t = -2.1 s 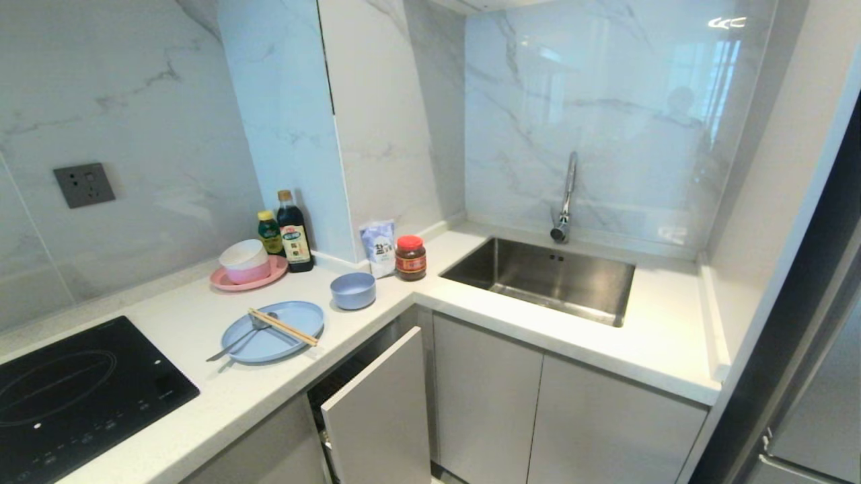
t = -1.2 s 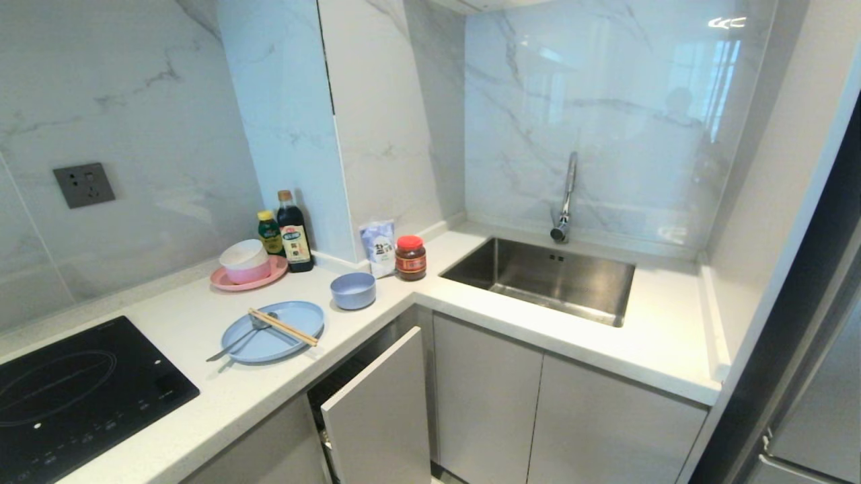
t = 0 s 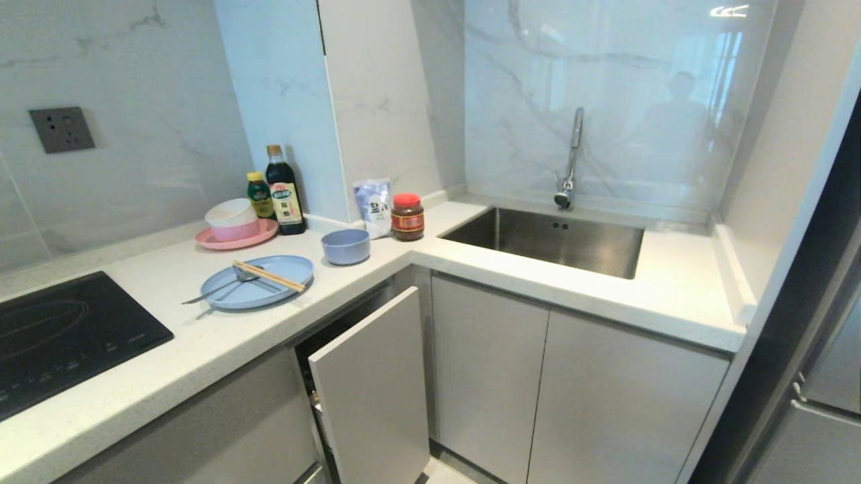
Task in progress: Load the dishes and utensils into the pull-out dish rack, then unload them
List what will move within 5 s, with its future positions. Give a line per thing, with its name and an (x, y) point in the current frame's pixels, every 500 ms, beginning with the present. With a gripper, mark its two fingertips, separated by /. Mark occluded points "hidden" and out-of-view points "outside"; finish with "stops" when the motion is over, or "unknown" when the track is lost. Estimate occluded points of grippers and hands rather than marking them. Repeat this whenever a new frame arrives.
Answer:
pull-out dish rack drawer: (362, 390) (360, 383) (359, 376) stops
pair of wooden chopsticks: (269, 277) (265, 262) (261, 247) (258, 237) (258, 237) (258, 237) (258, 237) (258, 237) (258, 237) (258, 237) hidden
robot's left gripper: outside outside outside outside outside outside outside (212, 126)/(214, 126) (283, 195)/(284, 196) (312, 240)/(313, 240) (331, 264)/(332, 264)

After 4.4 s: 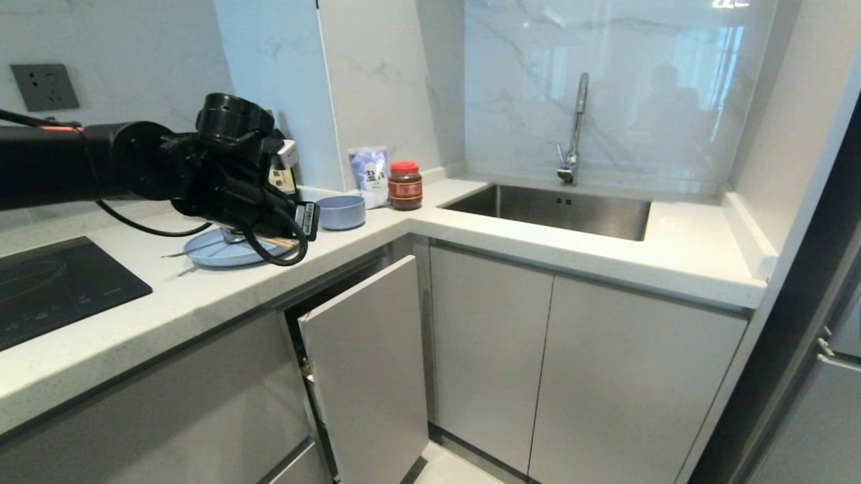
pull-out dish rack drawer: (358, 371) (358, 371) (358, 371) (359, 372) (360, 373) (369, 379) (383, 387) (393, 392) (402, 397) (412, 402) (429, 410)
robot's left gripper: (308, 230)/(309, 230) (328, 260)/(329, 260) (335, 274)/(336, 274) (340, 282)/(341, 282) (350, 289)/(350, 289) (362, 298)/(362, 299) (380, 309)/(381, 309) (399, 319)/(400, 320) (414, 329)/(415, 329) (429, 344)/(430, 345) (446, 357)/(447, 358)

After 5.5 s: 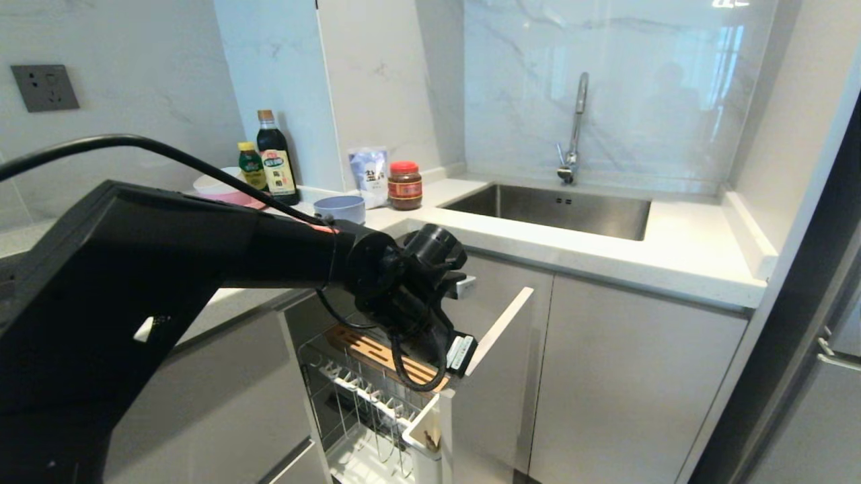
robot's left gripper: (460, 370)/(461, 370) (457, 368)/(458, 368) (416, 311)/(417, 311) (325, 212)/(326, 212) (114, 145)/(116, 144) outside outside outside outside stops

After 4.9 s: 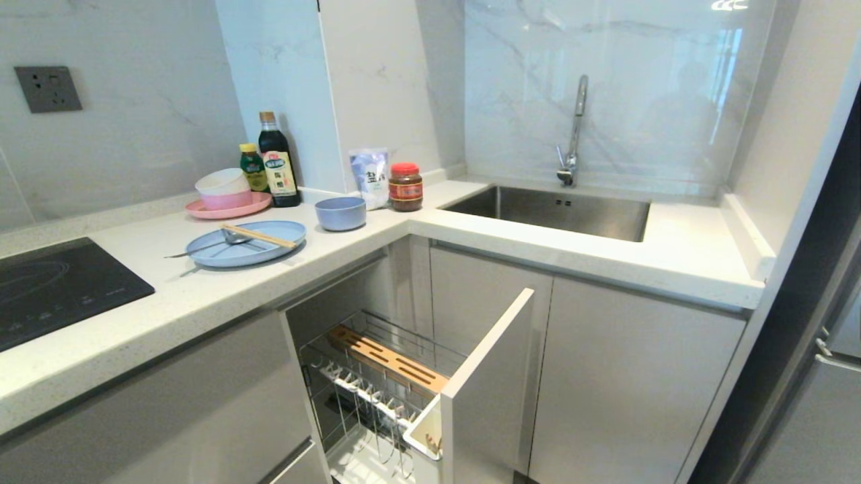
pull-out dish rack drawer: (435, 413) (435, 409) (433, 398) (432, 385) (429, 372) (424, 361) stops
pair of wooden chopsticks: (258, 237) (248, 228) (222, 209) (187, 189) (141, 168) (87, 150) (62, 142) stops

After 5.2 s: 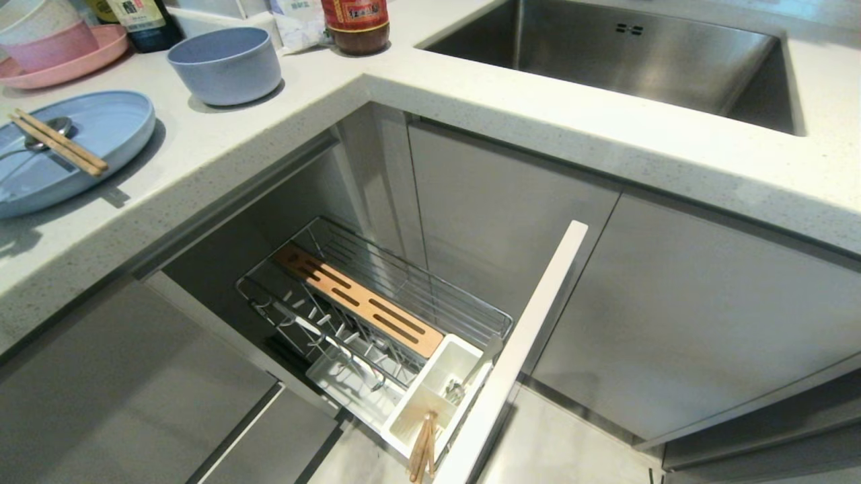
pair of wooden chopsticks: (58, 142) (58, 142) (58, 142) (58, 142) (58, 142) (58, 143) (58, 145) (32, 134) hidden hidden (56, 73)
robot's left gripper: outside outside outside/(31, 112) outside/(79, 113) (3, 174)/(107, 121) (30, 167)/(98, 133) (66, 151)/(73, 147) (44, 141)/(52, 137) outside outside (48, 96)/(52, 89)

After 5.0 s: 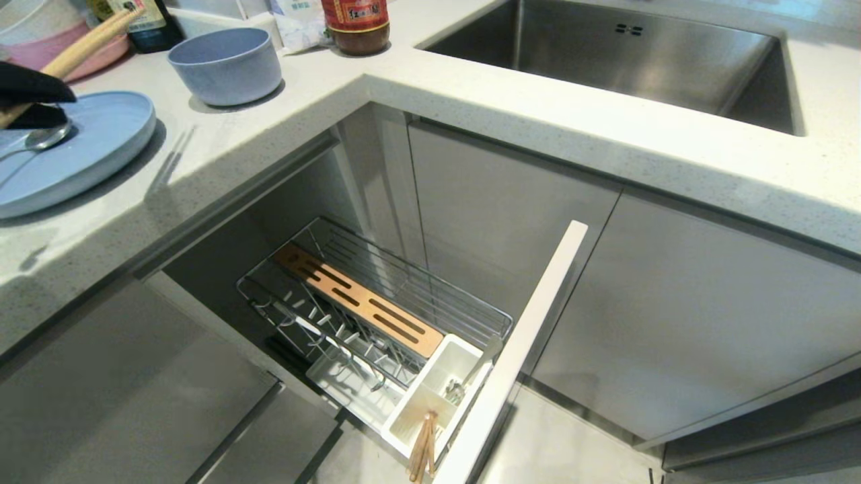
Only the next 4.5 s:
pull-out dish rack drawer: (422, 356) (422, 356) (422, 356) (422, 356) (422, 356) (422, 356) (422, 356) (422, 356) (415, 351) (400, 339)
pair of wooden chopsticks: (56, 73) (122, 166) (171, 308) (210, 356) (248, 388) (283, 416) (314, 433) (336, 427) (357, 416) (373, 405)
robot's left gripper: (48, 96)/(52, 89) (117, 198)/(119, 193) (145, 346)/(147, 349) (182, 390)/(184, 396) (250, 400)/(252, 405) (286, 426)/(289, 432) (310, 444)/(312, 450) (338, 436)/(340, 442) (354, 411)/(356, 416) (379, 402)/(381, 407)

